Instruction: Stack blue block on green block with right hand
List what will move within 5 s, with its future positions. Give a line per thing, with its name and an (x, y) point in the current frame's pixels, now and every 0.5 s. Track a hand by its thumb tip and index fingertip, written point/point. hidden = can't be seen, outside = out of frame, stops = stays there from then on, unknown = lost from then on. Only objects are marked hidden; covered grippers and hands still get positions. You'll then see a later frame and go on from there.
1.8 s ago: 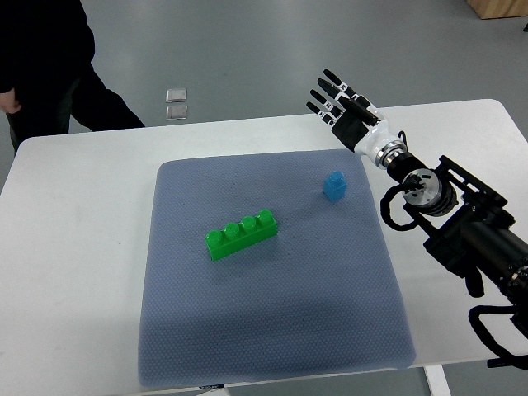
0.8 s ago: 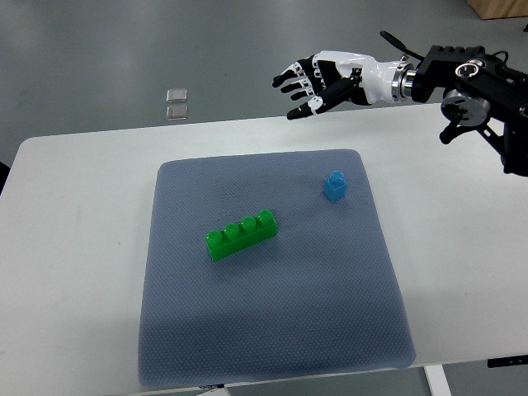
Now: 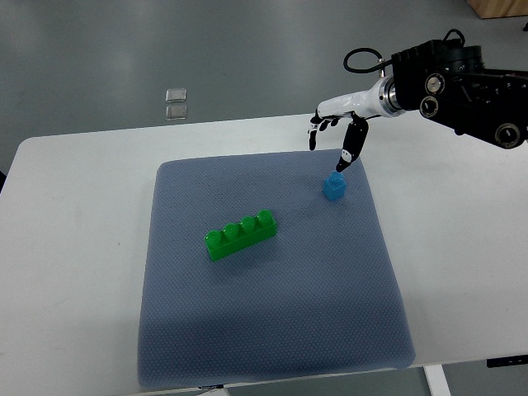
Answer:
small blue block: (334, 186) (334, 186) (334, 186) (333, 186) (332, 185) (330, 184) (328, 191) (321, 172) (268, 173) (198, 181) (209, 204)
right robot hand: (338, 170)/(312, 148) (340, 179)/(316, 157) (342, 187)/(321, 166) (340, 190)/(320, 171) (334, 189)/(316, 174) (328, 188)/(312, 177) (323, 193)/(311, 183) (316, 176)/(301, 167) (264, 178)/(246, 168) (197, 187)/(174, 176) (208, 210)/(186, 200)

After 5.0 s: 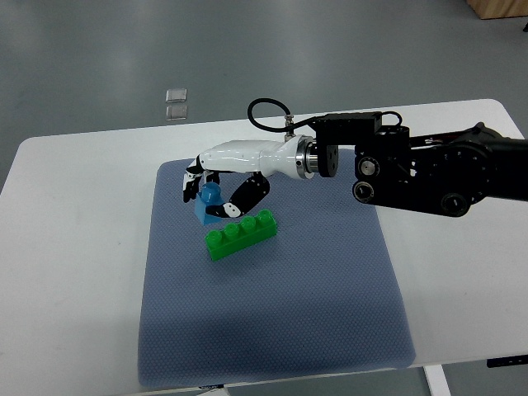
small blue block: (209, 204) (230, 208) (238, 212) (247, 215) (249, 218) stops
right robot hand: (208, 210)/(186, 200) (228, 214)/(209, 205) (236, 218)/(217, 209) (243, 223)/(225, 214) (245, 225)/(228, 216) (246, 227)/(228, 218) (245, 227)/(228, 217) (245, 228)/(228, 219) (244, 232)/(227, 222) (253, 239)/(227, 218) (291, 156)/(266, 125)

